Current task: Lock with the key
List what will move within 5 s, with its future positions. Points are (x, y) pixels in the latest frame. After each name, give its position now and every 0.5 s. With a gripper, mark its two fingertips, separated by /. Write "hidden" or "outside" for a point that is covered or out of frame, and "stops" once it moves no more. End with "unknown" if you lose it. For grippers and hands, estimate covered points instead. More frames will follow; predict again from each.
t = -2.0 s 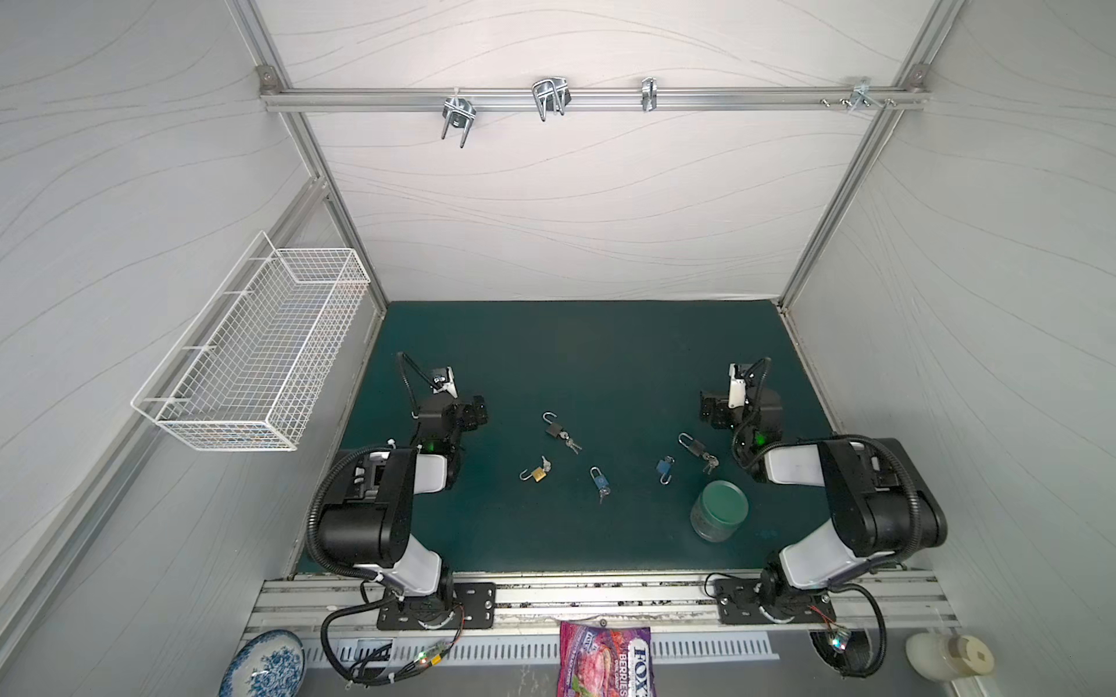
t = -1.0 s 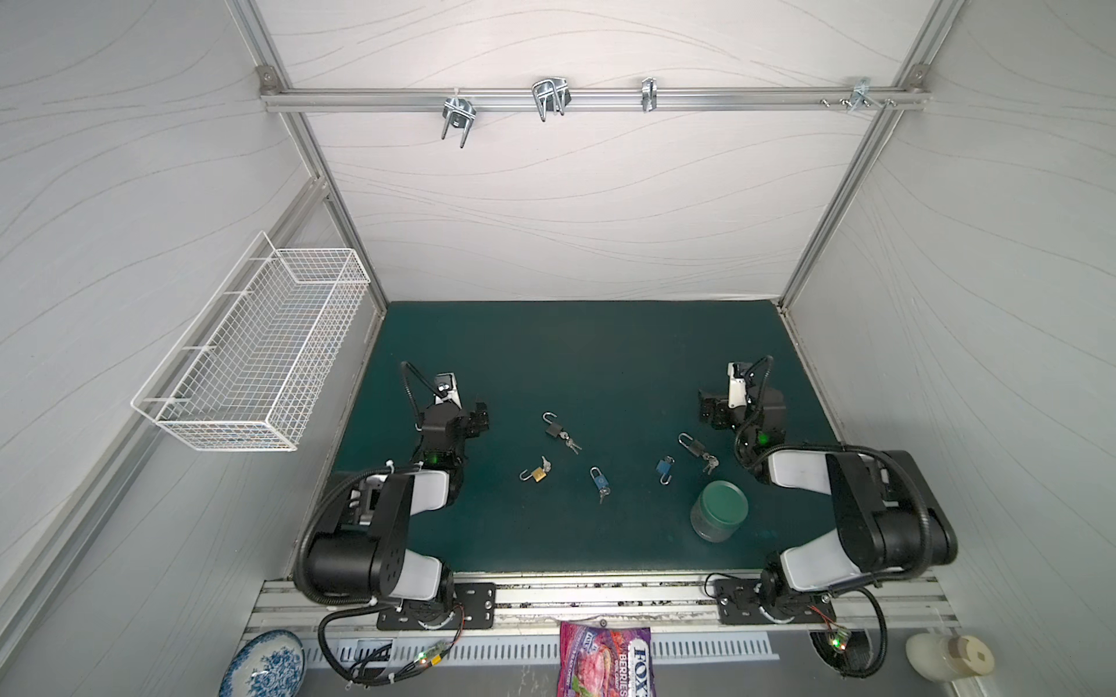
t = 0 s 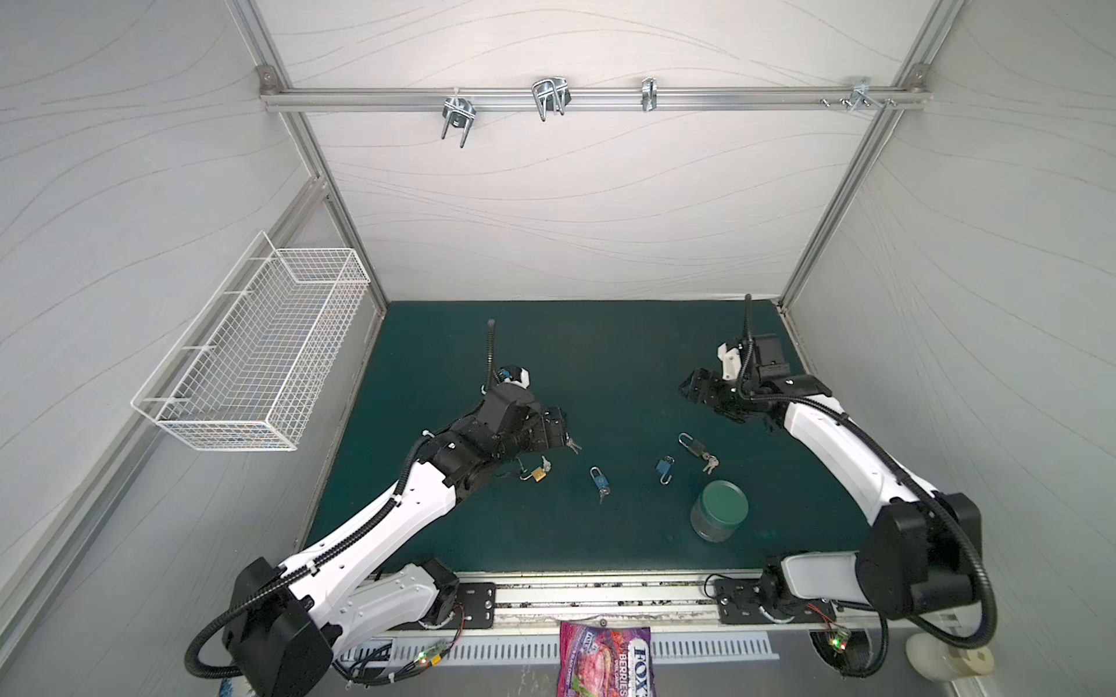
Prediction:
black padlock: (692, 444) (692, 444) (692, 444) (694, 446) (694, 446) (694, 446) (674, 432) (640, 415) (619, 420) (612, 429) (588, 429)
silver keys on a ring: (710, 464) (710, 464) (710, 464) (705, 467) (704, 467) (704, 467) (681, 455) (645, 442) (626, 444) (617, 451) (595, 443)
left gripper: (563, 415)/(565, 441) (582, 420)/(581, 444) (589, 423)/(586, 443) (589, 423)/(586, 443) (585, 423)/(581, 443) (578, 420)/(575, 440) (577, 413)/(574, 430) (599, 409)/(595, 420) (612, 411)/(607, 422) (609, 413)/(605, 420) (593, 408)/(586, 420)
right gripper: (687, 378)/(684, 396) (673, 418)/(680, 437) (682, 441)/(699, 437) (686, 447)/(701, 442) (689, 448)/(701, 444) (689, 448)/(701, 444) (670, 437)/(679, 435) (641, 423)/(642, 430) (619, 430)/(619, 439) (614, 434)/(614, 443) (617, 425)/(642, 444)

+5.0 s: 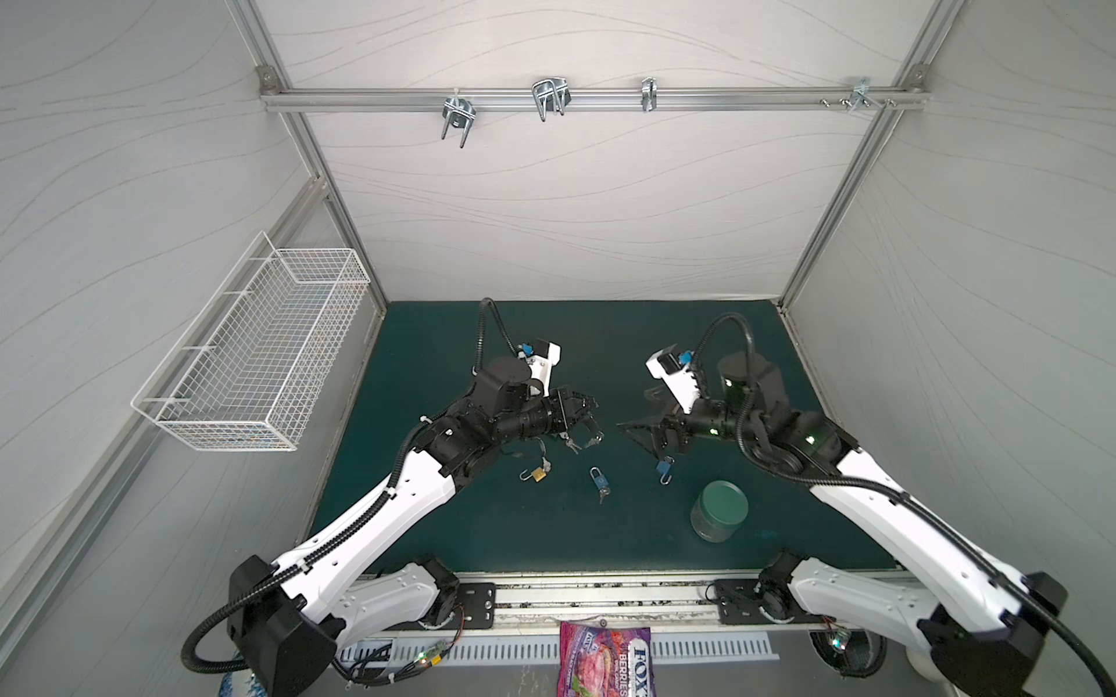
black padlock: (588, 429) (589, 404) (600, 390) (607, 392) (613, 393) (619, 394) (625, 394) (630, 394) (631, 394) (631, 389) (631, 383)
silver keys on a ring: (595, 443) (605, 420) (617, 406) (626, 409) (635, 411) (642, 413) (647, 412) (653, 411) stops
left gripper: (593, 408)/(586, 420) (588, 387)/(582, 396) (591, 375)/(586, 383) (594, 369)/(590, 376) (598, 363)/(594, 369) (603, 363)/(599, 369) (610, 373)/(607, 380) (618, 383)/(614, 392) (620, 384)/(617, 391) (622, 379)/(618, 386) (623, 373)/(619, 379)
right gripper: (617, 425)/(642, 444) (609, 413)/(638, 432) (591, 382)/(598, 401) (601, 388)/(605, 402) (611, 394)/(612, 403) (619, 397)/(618, 404) (625, 395)/(623, 403) (630, 394)/(628, 403) (631, 394)/(630, 403) (633, 382)/(631, 398) (632, 379)/(631, 391)

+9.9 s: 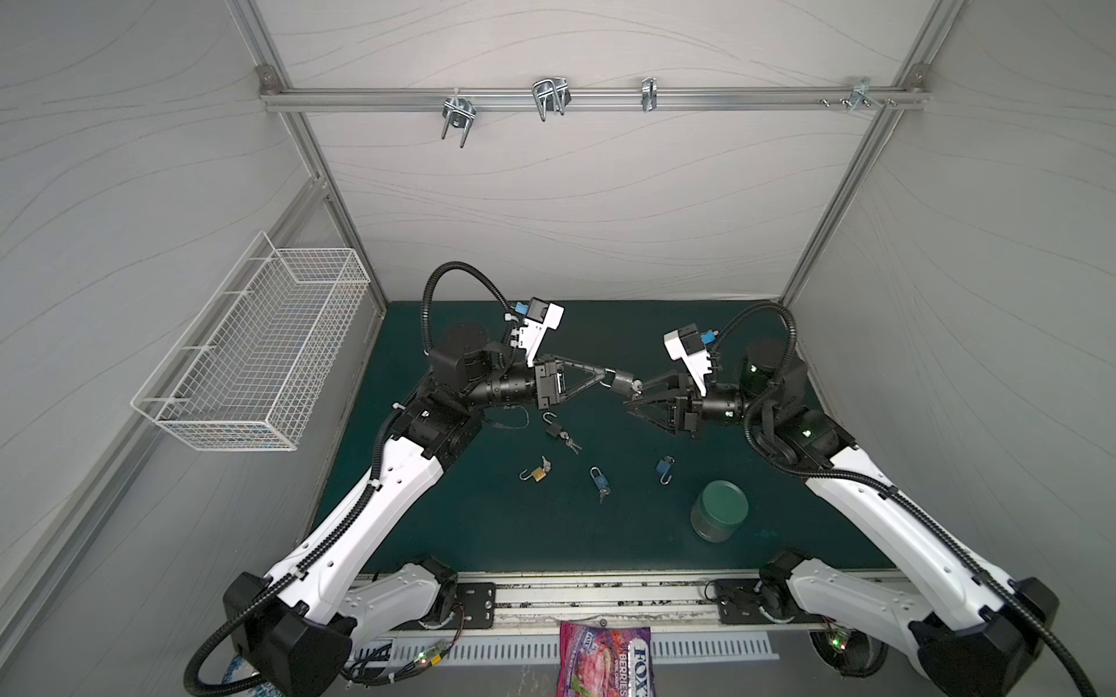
black padlock: (616, 380) (612, 376) (607, 376) (598, 380) (580, 364) (570, 361) (573, 371) (577, 368) (577, 354) (605, 355) (624, 369)
silver keys on a ring: (636, 394) (633, 390) (635, 390) (642, 401) (647, 417) (650, 423) (653, 413) (661, 409) (664, 411) (664, 411) hidden
left gripper: (607, 371)/(605, 376) (603, 368)/(602, 373) (598, 368)/(596, 373) (588, 373)/(586, 378) (576, 357)/(574, 363) (570, 354)/(567, 361) (573, 364)/(569, 371) (575, 361)/(572, 368) (575, 347)/(572, 352) (598, 348)/(596, 354) (619, 362)/(617, 368)
right gripper: (631, 389)/(624, 406) (626, 396)/(624, 408) (636, 394)/(636, 401) (642, 396)/(642, 403) (646, 411)/(649, 418) (647, 416)/(653, 423) (650, 407)/(657, 412) (661, 404)/(666, 408) (671, 383)/(680, 401) (633, 396)/(663, 420) (619, 374)/(634, 399)

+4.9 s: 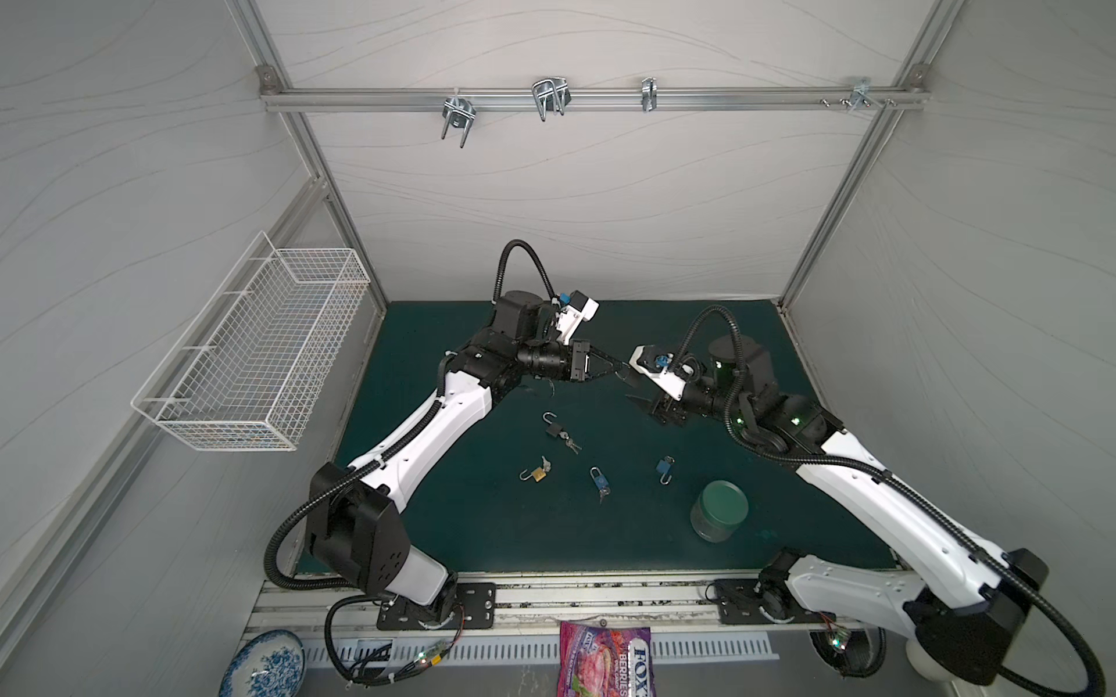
black padlock: (624, 369) (623, 369) (623, 371) (652, 372) (664, 375) (660, 376) (659, 376) (659, 376) hidden hidden (659, 376)
left gripper: (619, 362)/(617, 368) (618, 362)/(616, 368) (617, 361)/(616, 372) (588, 347)/(584, 362) (577, 349)/(573, 365) (581, 359)/(577, 375) (582, 359)/(579, 375) (575, 357)/(572, 375) (555, 389)/(553, 413) (519, 407)/(518, 424) (499, 416)/(497, 430)
right gripper: (619, 375)/(635, 401) (618, 371)/(629, 388) (618, 371)/(628, 382) (649, 375)/(657, 382) (661, 378)/(670, 381) (656, 380)/(667, 380) (654, 382)/(668, 378) (654, 382)/(670, 376) (633, 392)/(649, 399) (578, 417)/(596, 415) (548, 430)/(567, 423)

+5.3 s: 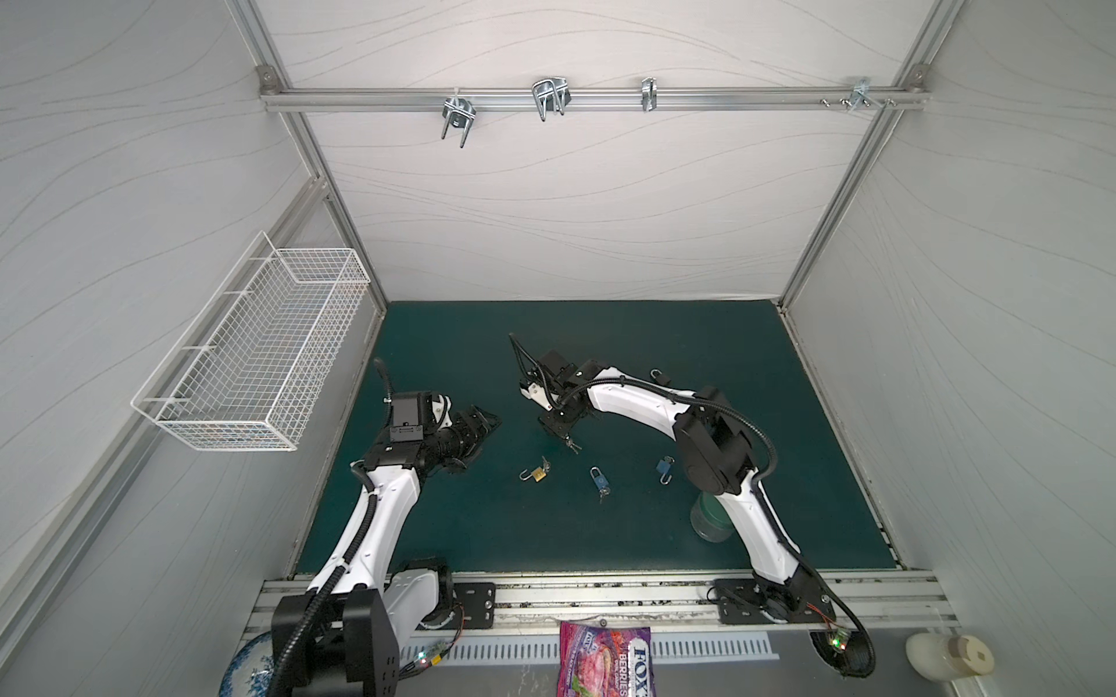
black padlock with keys: (560, 432) (560, 432) (563, 429) (591, 409) (620, 405) (623, 409) (613, 421) (621, 420) (614, 425) (614, 428) (621, 420)
left gripper: (497, 416)/(495, 429) (497, 416)/(495, 429) (498, 414)/(496, 426) (505, 397)/(505, 409) (564, 380)/(561, 390) (603, 373)/(600, 381) (616, 381)/(612, 388) (616, 389)/(614, 394) (619, 387)/(616, 394) (622, 395)/(620, 400) (623, 399)/(621, 404)
right gripper: (548, 430)/(565, 423) (549, 431)/(563, 425) (555, 430)/(566, 425) (587, 412)/(596, 409) (617, 407)/(623, 406) (620, 408)/(620, 418) (612, 418)/(612, 428) (619, 415)/(619, 423) (612, 422)/(612, 430) (610, 422)/(610, 432) (617, 415)/(617, 423)

